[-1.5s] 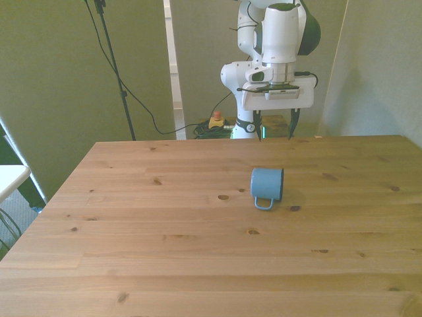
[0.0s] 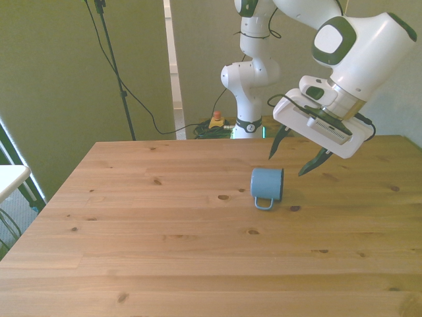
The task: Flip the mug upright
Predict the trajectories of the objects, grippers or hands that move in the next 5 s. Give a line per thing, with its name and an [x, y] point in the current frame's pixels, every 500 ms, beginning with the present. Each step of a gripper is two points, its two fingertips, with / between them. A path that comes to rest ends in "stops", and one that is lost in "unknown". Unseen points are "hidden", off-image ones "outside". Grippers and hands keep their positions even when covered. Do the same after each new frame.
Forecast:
blue enamel mug: [267, 186] [267, 186] [267, 186] [267, 186] [267, 186] [267, 186] [266, 186] [258, 185] [261, 183] [276, 178] [296, 179]
gripper: [271, 157]/[299, 172] [275, 158]/[297, 178] [268, 163]/[286, 186] [262, 159]/[278, 183] [256, 159]/[271, 183] [252, 157]/[267, 181] [253, 161]/[263, 177] [253, 165]/[258, 174] [254, 169]/[254, 169] [265, 164]/[265, 164] [289, 172]/[289, 172]

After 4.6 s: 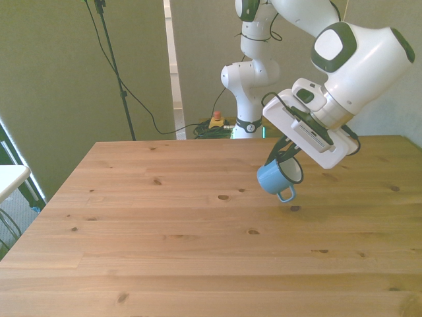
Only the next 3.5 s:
blue enamel mug: [280, 176] [300, 179] [320, 183] [328, 207] [327, 211] [326, 211] [325, 211] [317, 211]
gripper: [270, 165]/[270, 165] [292, 168]/[292, 168] [302, 175]/[302, 175] [309, 198]/[309, 198] [308, 204]/[308, 204] [302, 208]/[307, 210] [287, 202]/[306, 212] [270, 188]/[300, 202]

